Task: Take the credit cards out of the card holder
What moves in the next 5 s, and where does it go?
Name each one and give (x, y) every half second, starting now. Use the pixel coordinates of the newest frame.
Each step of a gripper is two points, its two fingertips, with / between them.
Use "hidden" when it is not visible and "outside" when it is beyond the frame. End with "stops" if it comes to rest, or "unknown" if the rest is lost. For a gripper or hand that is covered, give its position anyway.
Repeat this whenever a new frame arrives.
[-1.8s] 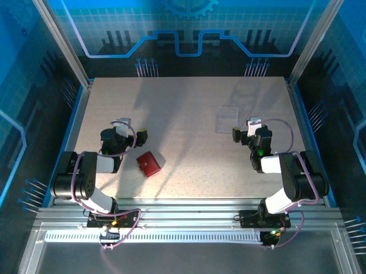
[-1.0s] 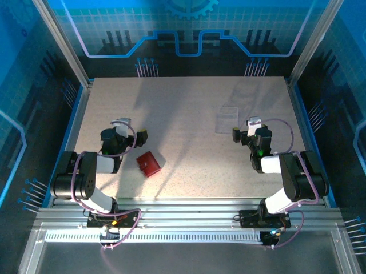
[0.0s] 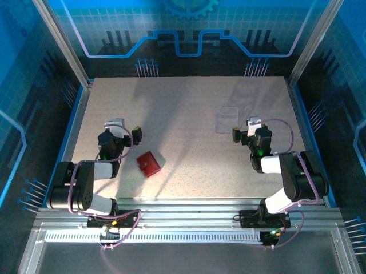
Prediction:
red leather card holder: (149, 164) (149, 164) (149, 164) (149, 164) (149, 164) (149, 164) (149, 164) (149, 164) (149, 164) (151, 163) (170, 166)
robot's left gripper: (119, 126)/(138, 127) (113, 118)/(133, 117) (118, 123)/(136, 119) (120, 138)/(137, 132) (128, 159)/(143, 150) (133, 168)/(149, 159) (139, 164)/(157, 157) (139, 165)/(157, 159) (139, 166)/(158, 159) (144, 165)/(159, 161) (168, 164)/(183, 164)
robot's right gripper: (237, 128)/(256, 126) (240, 125)/(260, 124) (239, 125)/(259, 123) (236, 130)/(257, 127) (232, 132)/(250, 133) (233, 128)/(250, 131) (237, 128)/(254, 132) (237, 123)/(254, 127) (235, 116)/(250, 121) (235, 113)/(249, 118) (237, 113)/(245, 115)

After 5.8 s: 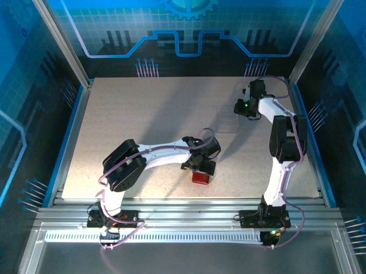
clear plastic card stand: (227, 119) (217, 119) (200, 122) (197, 122) (194, 125) stops
robot's left gripper: (190, 168)/(208, 172) (171, 158)/(191, 159) (146, 169)/(165, 165) (147, 170)/(166, 166) (147, 169)/(166, 165) (150, 168)/(168, 164) (166, 163)/(180, 159) (176, 164)/(186, 161) (194, 164)/(202, 164) (194, 170)/(200, 171) (193, 171)/(201, 171)
robot's right gripper: (235, 111)/(238, 112) (226, 112)/(227, 112) (209, 115)/(209, 115) (207, 113)/(208, 113) (204, 116)/(205, 116) (201, 118)/(207, 118) (202, 128)/(210, 129) (204, 166)/(210, 166) (210, 169)/(214, 170) (210, 166)/(213, 168) (207, 167)/(211, 169)

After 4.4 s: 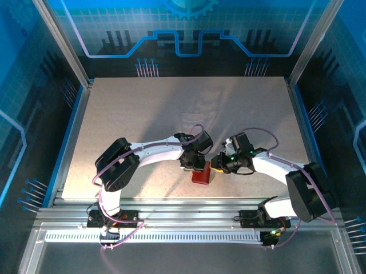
red leather card holder: (202, 172) (201, 172) (201, 172) (201, 172) (201, 172) (203, 170) (203, 168) (202, 167) (201, 167) (193, 167) (189, 170)
blue credit card: hidden hidden hidden hidden hidden hidden hidden hidden (201, 167) (198, 167) (193, 172)
robot's left gripper: (194, 170)/(200, 170) (193, 170)/(201, 171) (195, 171)/(199, 171) (197, 170)/(198, 170) (194, 166)/(194, 166) (195, 161)/(195, 161) (200, 155)/(200, 155) (198, 157)/(198, 157) (180, 158)/(180, 158) (168, 163)/(168, 163) (169, 162)/(169, 162)
robot's right gripper: (211, 166)/(214, 168) (207, 167)/(211, 169) (209, 168)/(213, 170) (209, 169)/(212, 170) (208, 168)/(211, 170) (209, 166)/(214, 168) (216, 162)/(222, 163) (210, 153)/(215, 153) (205, 149)/(210, 149) (201, 155)/(207, 155) (199, 166)/(205, 165)

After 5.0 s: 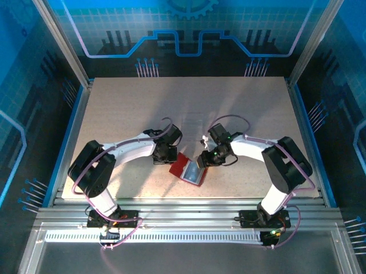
red leather card holder: (189, 170) (186, 174) (187, 174) (187, 175) (188, 176) (189, 168) (196, 160) (194, 171) stops
blue credit card: (193, 172) (187, 180) (188, 179) (188, 181) (188, 182) (186, 173) (194, 164) (192, 174) stops
robot's left gripper: (169, 161)/(169, 161) (177, 153)/(177, 153) (181, 152)/(181, 152) (183, 151)/(184, 151) (177, 146)/(187, 146) (174, 146)/(184, 145) (182, 156)/(191, 155) (193, 162)/(198, 162) (200, 168)/(207, 168) (202, 170)/(209, 170) (190, 162)/(197, 162)
robot's right gripper: (199, 166)/(205, 166) (197, 172)/(202, 171) (194, 158)/(197, 156) (191, 158)/(192, 157) (194, 160)/(194, 160) (201, 155)/(201, 155) (210, 153)/(210, 153) (210, 165)/(215, 167) (226, 158)/(234, 161) (219, 156)/(227, 158) (207, 153)/(218, 152)

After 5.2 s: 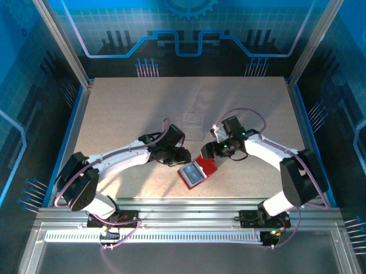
blue credit card: (193, 175) (193, 175) (188, 174) (186, 170) (186, 167) stops
robot's left gripper: (182, 162)/(189, 161) (171, 161)/(178, 159) (170, 160)/(177, 158) (174, 161)/(181, 159) (177, 161)/(182, 159) (181, 160)/(184, 159) (183, 163)/(184, 163) (181, 166)/(182, 165) stops
robot's right gripper: (203, 155)/(214, 154) (200, 160)/(207, 159) (202, 165)/(203, 166) (204, 161)/(204, 161) (208, 154)/(217, 156) (201, 155)/(207, 156) (190, 162)/(194, 163) (188, 162)/(191, 164) (188, 164)/(192, 165) (189, 164)/(193, 166) (190, 163)/(195, 164)

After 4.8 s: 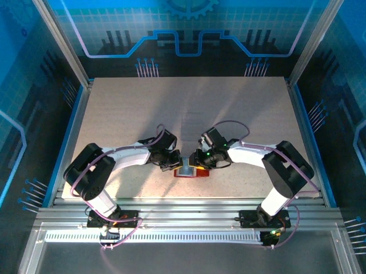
robot's right gripper: (190, 165)/(196, 166) (194, 169)/(200, 170) (198, 167)/(204, 168) (197, 168)/(202, 169) (190, 164)/(195, 166) (188, 165)/(193, 168) (191, 166)/(195, 168) (192, 165)/(196, 167) stops

